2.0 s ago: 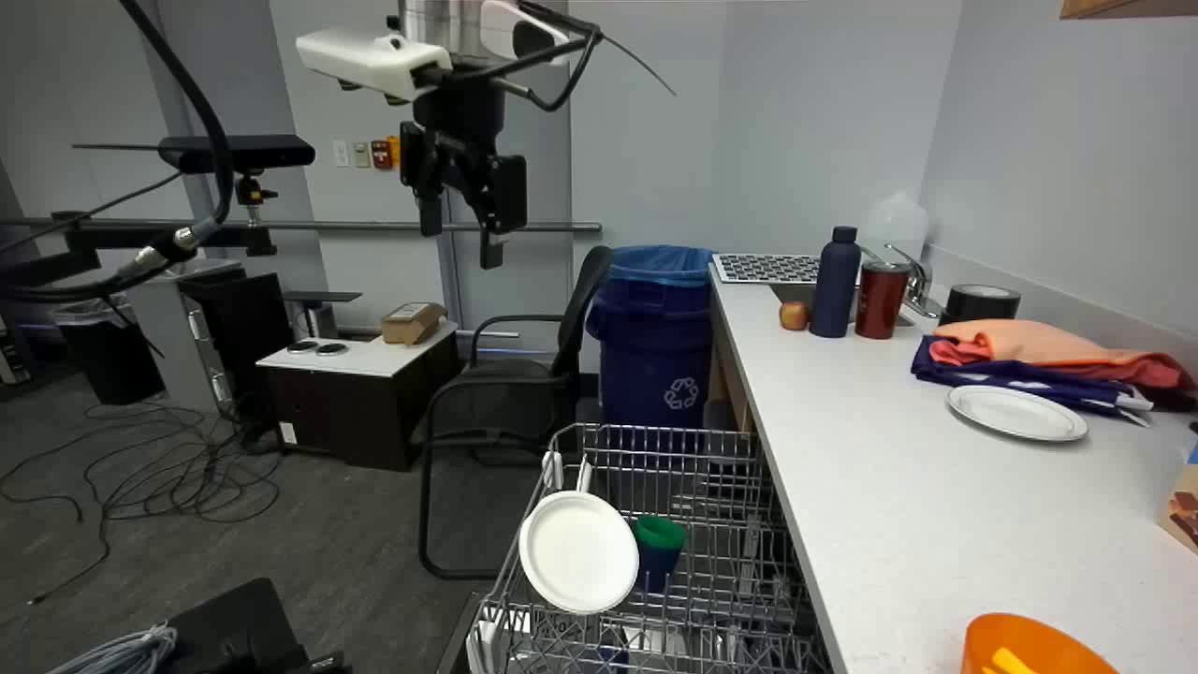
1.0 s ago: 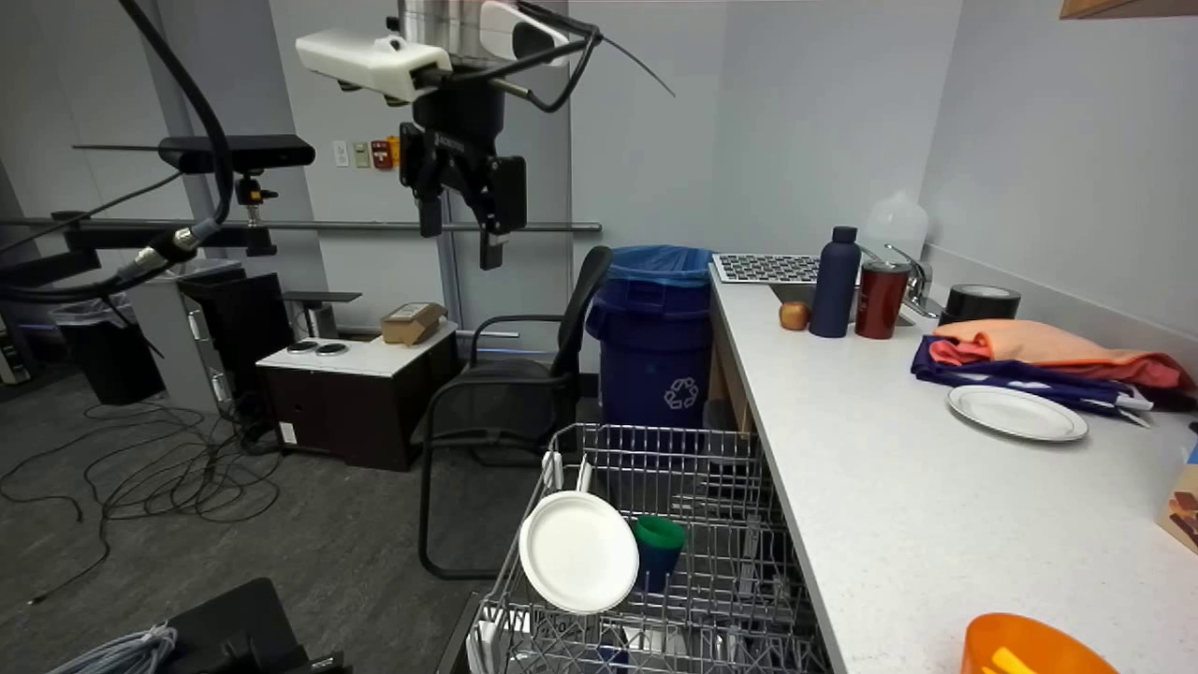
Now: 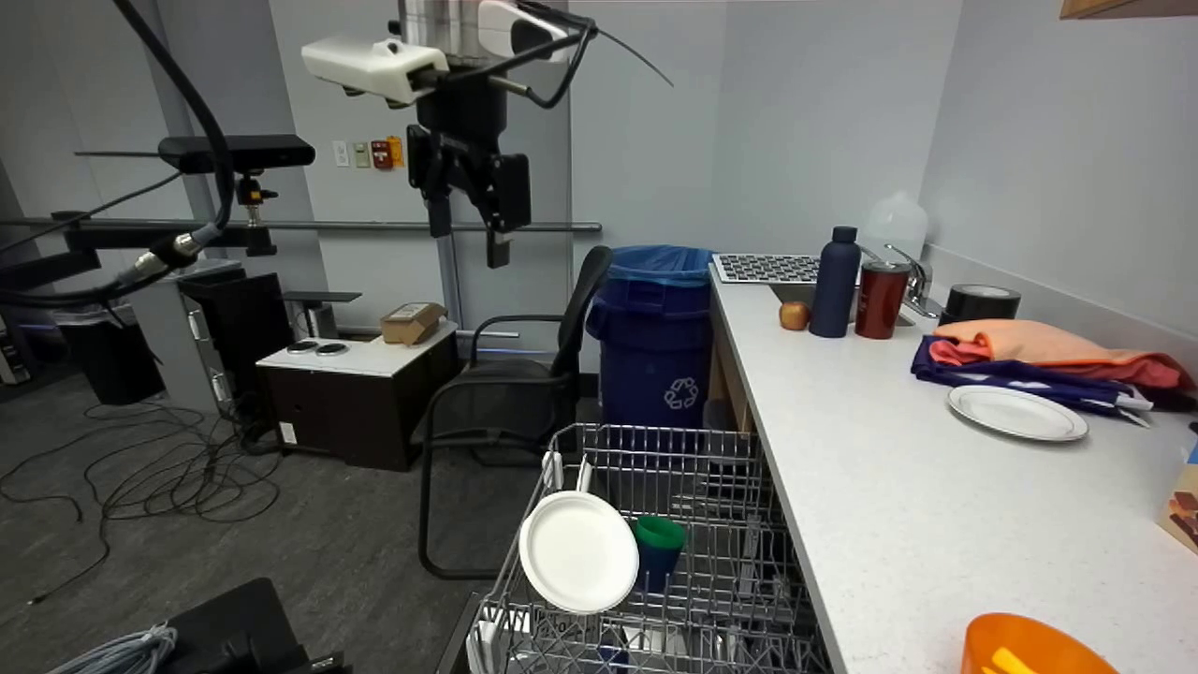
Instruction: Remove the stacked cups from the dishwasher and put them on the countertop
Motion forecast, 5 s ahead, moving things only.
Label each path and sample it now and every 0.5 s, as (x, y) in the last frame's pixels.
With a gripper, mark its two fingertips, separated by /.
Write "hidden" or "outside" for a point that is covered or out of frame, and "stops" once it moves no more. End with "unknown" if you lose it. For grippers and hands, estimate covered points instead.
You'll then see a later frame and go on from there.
gripper: (500, 264)/(446, 238) (570, 298)/(517, 272) (621, 349)/(569, 322) (651, 386)/(598, 362) (652, 383)/(599, 360) (650, 411)/(606, 384) (646, 464)/(614, 433) (654, 505)/(630, 473) (671, 521)/(648, 491) stops

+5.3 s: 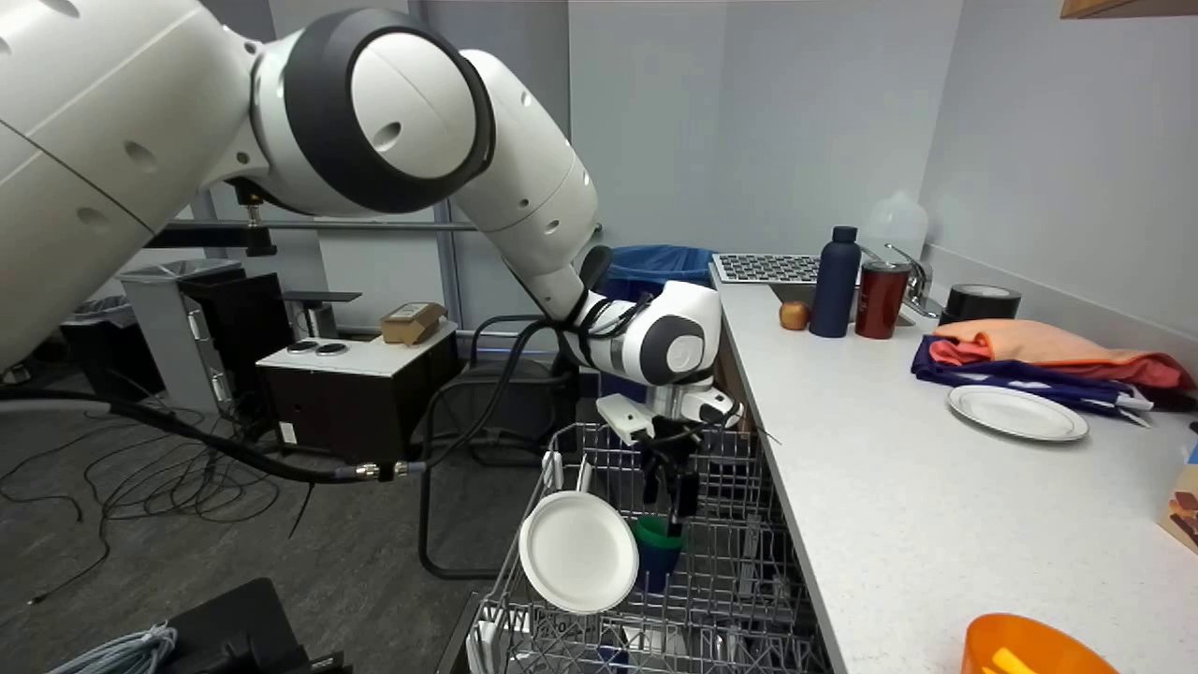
gripper: (675, 534)/(652, 504) (676, 550)/(653, 519) (670, 563)/(647, 532) (665, 567)/(643, 536) (668, 565)/(647, 533) (678, 563)/(657, 533) (694, 561)/(672, 531) (678, 582)/(659, 553) (676, 577)/(667, 564) (677, 569)/(674, 564) (673, 537)/(671, 535)

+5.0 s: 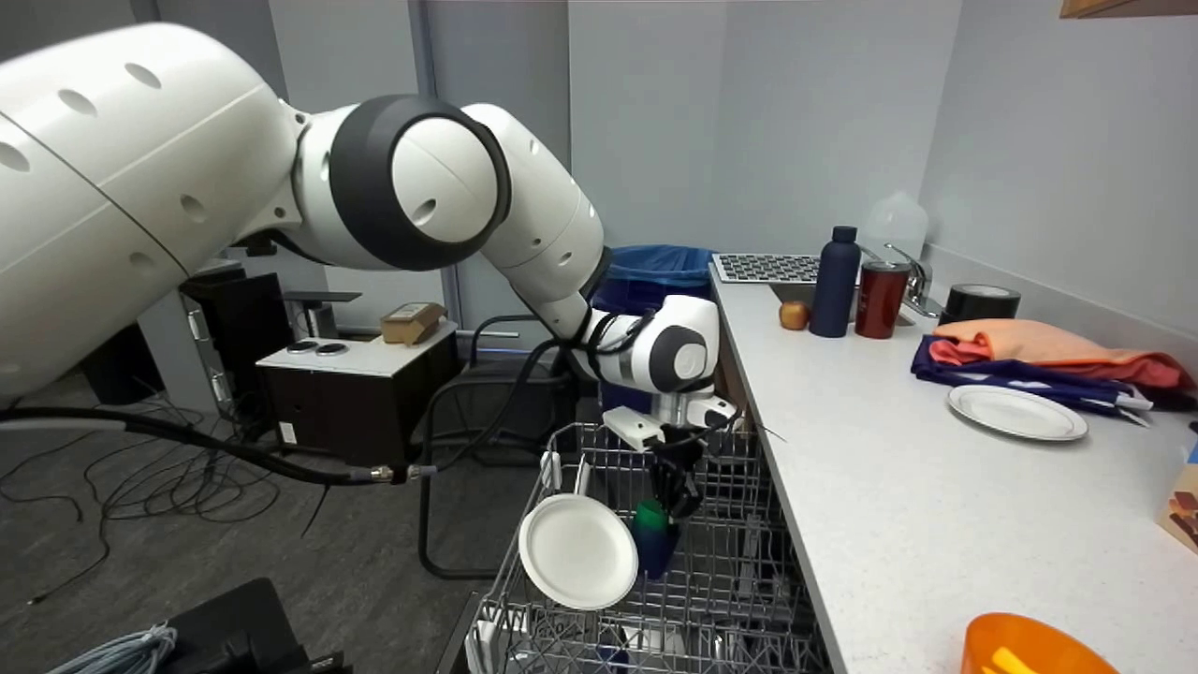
stacked green and blue cups: (657, 537) (660, 516) (662, 484) (662, 471) stops
gripper: (673, 537)/(671, 535) (679, 513)/(677, 511) (684, 482)/(682, 481) (682, 465)/(679, 464) stops

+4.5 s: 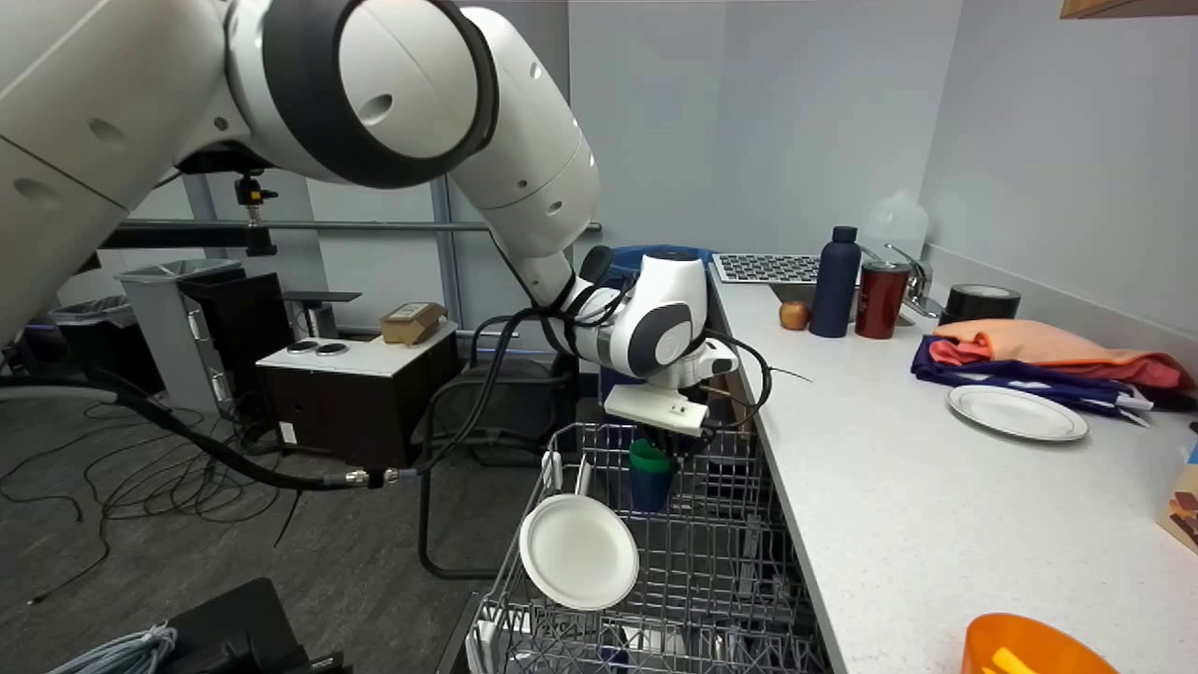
stacked green and blue cups: (653, 474) (653, 474) (653, 474) (653, 474) (655, 464) (673, 415) (706, 394) (740, 374) (771, 358) stops
gripper: (676, 470)/(673, 469) (676, 470)/(673, 469) (676, 470)/(673, 469) (676, 470)/(673, 469) (679, 460)/(676, 459) (699, 408)/(695, 407) (785, 340)/(780, 339) (786, 373)/(783, 372) (791, 355)/(787, 353) (805, 385)/(780, 370) (814, 375)/(776, 353)

